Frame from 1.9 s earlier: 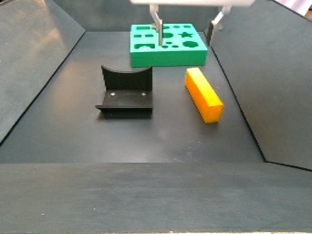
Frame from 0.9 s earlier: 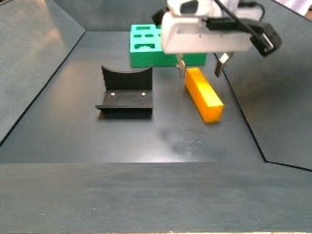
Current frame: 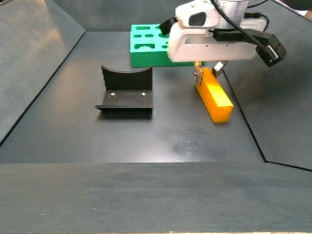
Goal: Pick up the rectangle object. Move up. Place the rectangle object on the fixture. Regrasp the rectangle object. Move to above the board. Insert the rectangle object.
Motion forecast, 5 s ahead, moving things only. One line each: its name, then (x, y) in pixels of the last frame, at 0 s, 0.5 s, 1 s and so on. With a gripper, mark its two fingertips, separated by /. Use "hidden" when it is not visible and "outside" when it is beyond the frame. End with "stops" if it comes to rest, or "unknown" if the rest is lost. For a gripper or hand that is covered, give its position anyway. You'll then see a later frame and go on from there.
yellow rectangular block: (213, 94) (213, 92) (215, 88) (218, 76) (223, 59) (225, 47) (222, 41) (206, 47) (189, 53) (170, 43) (153, 35)
gripper: (197, 84)/(211, 83) (198, 82)/(211, 81) (198, 81)/(211, 80) (201, 66)/(215, 66) (203, 52)/(218, 51) (208, 29)/(223, 29) (206, 27)/(224, 27) (190, 36)/(208, 36) (174, 42)/(193, 41) (157, 30)/(175, 30) (144, 19)/(162, 20)

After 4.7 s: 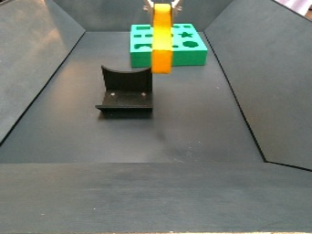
yellow rectangular block: (162, 38) (147, 33) (137, 32) (132, 34) (130, 48) (129, 67) (128, 69) stops
gripper: (151, 24)/(169, 25) (139, 17)/(157, 18) (127, 14)/(145, 14) (119, 13)/(137, 12) (122, 33)/(138, 33) (121, 48)/(137, 48) (121, 49)/(136, 50) (109, 35)/(145, 37) (104, 4)/(144, 6) outside outside

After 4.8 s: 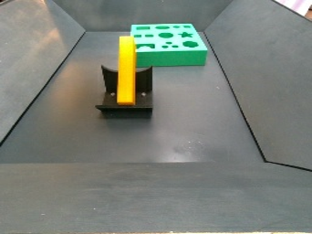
yellow rectangular block: (127, 70) (127, 70) (127, 70) (127, 70) (127, 70) (127, 70) (127, 70) (127, 70) (125, 65) (119, 48) (110, 26)
gripper: outside outside outside outside outside outside (104, 11)/(144, 7) (107, 42)/(143, 39) (119, 58)/(134, 57) (110, 34)/(127, 34) (100, 2)/(119, 3)

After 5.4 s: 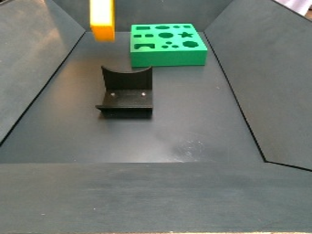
yellow rectangular block: (102, 7) (97, 0) hidden hidden hidden hidden (170, 0) (168, 0) (166, 0) (160, 0) (155, 0)

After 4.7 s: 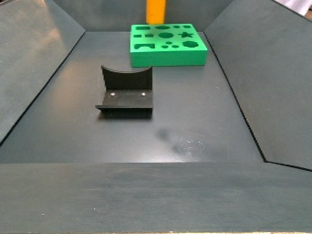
yellow rectangular block: (156, 0) (154, 0) (149, 0) (145, 0) (143, 0) (144, 1) (144, 1) (145, 1) (145, 2) (145, 5) (145, 8)

